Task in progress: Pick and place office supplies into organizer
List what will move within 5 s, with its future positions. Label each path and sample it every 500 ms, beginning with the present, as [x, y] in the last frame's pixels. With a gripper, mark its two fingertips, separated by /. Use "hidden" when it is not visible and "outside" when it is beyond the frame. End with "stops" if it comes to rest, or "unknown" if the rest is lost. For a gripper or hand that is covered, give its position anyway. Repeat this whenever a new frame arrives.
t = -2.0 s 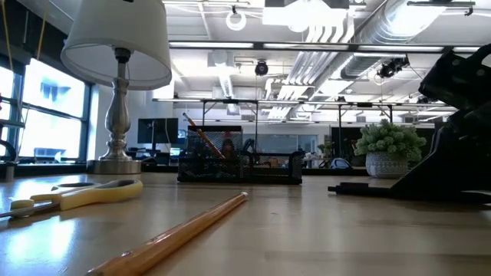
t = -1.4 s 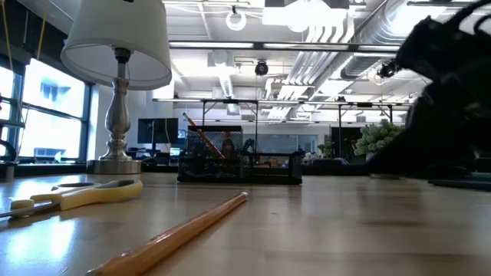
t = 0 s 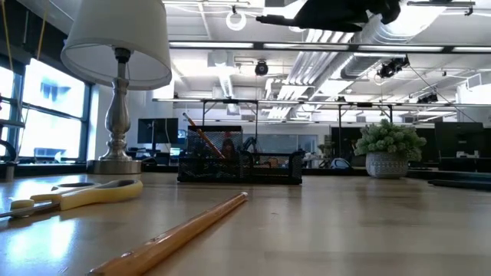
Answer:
black pen: [308, 23] [270, 17] [232, 33] [225, 64] [213, 81] [213, 86] [213, 94] [211, 108] [209, 102] [210, 53] hidden
robot's right gripper: [294, 23]/[297, 24] [259, 17]/[261, 18] [225, 32]/[227, 33] [217, 56]/[219, 58] [205, 78]/[206, 80] [206, 86]/[207, 88] [208, 93]/[210, 95] [205, 107]/[206, 108] [202, 99]/[204, 100] [213, 5]/[214, 7] outside

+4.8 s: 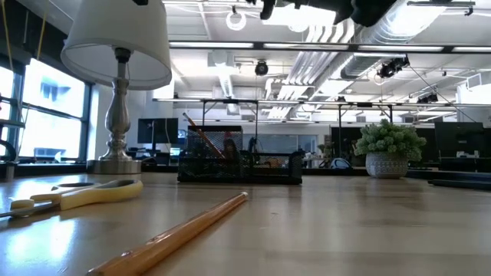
black pen: hidden hidden hidden hidden hidden [198, 74] [203, 92] [209, 108] [206, 143] stops
robot's left gripper: outside outside outside outside outside [214, 36]/[214, 36] [211, 53]/[211, 52] [224, 80]/[224, 80] [220, 86]/[223, 83] [211, 38]/[210, 26] [209, 19]/[206, 6]
robot's right gripper: outside outside outside outside [212, 27]/[214, 31] [250, 66]/[251, 71] [280, 22]/[282, 28] [300, 12]/[302, 19] [303, 17]/[304, 24] [367, 70]/[371, 72] [430, 150]/[436, 150]

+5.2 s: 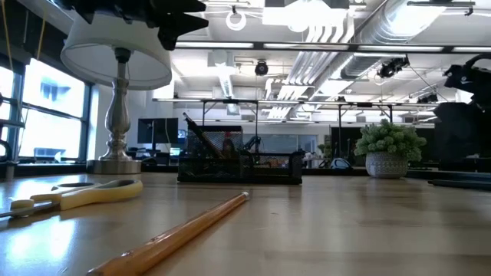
black pen: [473, 185] [473, 185] [472, 185] [471, 185] [468, 186] [457, 169] [424, 89] [387, 9] [378, 18] hidden hidden
robot's left gripper: [208, 22]/[206, 8] [207, 25]/[205, 12] [207, 25]/[205, 12] [207, 26]/[205, 12] [207, 27]/[205, 14] [207, 27]/[205, 14] [208, 24]/[207, 11] outside [263, 2]/outside outside outside
robot's right gripper: [438, 156]/[444, 155] [465, 180]/[474, 178] [464, 189]/[473, 189] [467, 167]/[476, 166] [479, 190]/[488, 189] [472, 188]/[473, 188] [404, 82]/[405, 83] outside [369, 12]/[370, 13] outside outside

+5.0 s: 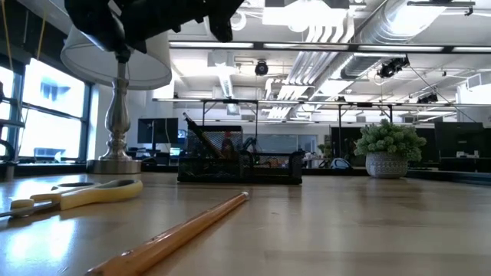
black pen: hidden hidden hidden hidden hidden [274, 64] [245, 70] [216, 90] [217, 113] [208, 143] [208, 143]
robot's left gripper: outside outside outside outside outside [263, 14]/[263, 13] [231, 65]/[231, 64] [205, 70]/[205, 69] [212, 90]/[213, 89] [211, 92]/[213, 90] [214, 80]/[216, 73]
robot's right gripper: outside outside outside outside outside outside/[282, 1] [305, 36]/[309, 39] [321, 89]/[325, 91] [321, 97]/[325, 100] stops

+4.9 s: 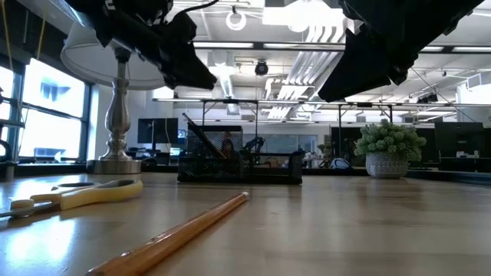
orange pencil: [173, 238] [173, 238] [173, 238] [173, 238] [173, 238] [173, 238] [169, 239] [165, 240] [141, 222] [135, 216] [137, 218]
robot's left gripper: [213, 87]/[216, 82] [203, 60]/[202, 53] [184, 69]/[186, 59] [150, 103]/[155, 90] [116, 72]/[116, 55] [96, 53]/[92, 31] stops
robot's right gripper: [320, 96]/[324, 99] [302, 87]/[304, 90] [309, 87]/[304, 89] [314, 45]/[302, 47] [274, 111]/[257, 106] [238, 167]/[216, 162] [238, 179]/[221, 175] [239, 210]/[222, 204] [255, 225]/[241, 223] [267, 250]/[261, 247] [271, 248]/[260, 244]

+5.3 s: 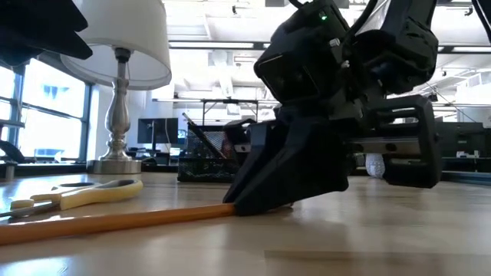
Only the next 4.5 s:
orange pencil: [137, 219] [172, 196] [207, 173] [232, 152] [242, 135] [252, 119] [239, 113] [235, 128] [232, 133] [232, 133]
robot's left gripper: [94, 55]/[90, 32] [94, 55]/[89, 33] [96, 43]/[89, 20] outside outside outside outside stops
robot's right gripper: [269, 268]/[259, 264] [258, 266]/[255, 265] [265, 213]/[264, 213] [293, 113]/[292, 113] [282, 83]/[281, 83] [283, 99]/[283, 99] [267, 93]/[266, 93] [262, 110]/[261, 109] [249, 109]/[246, 107] [249, 111]/[240, 103]

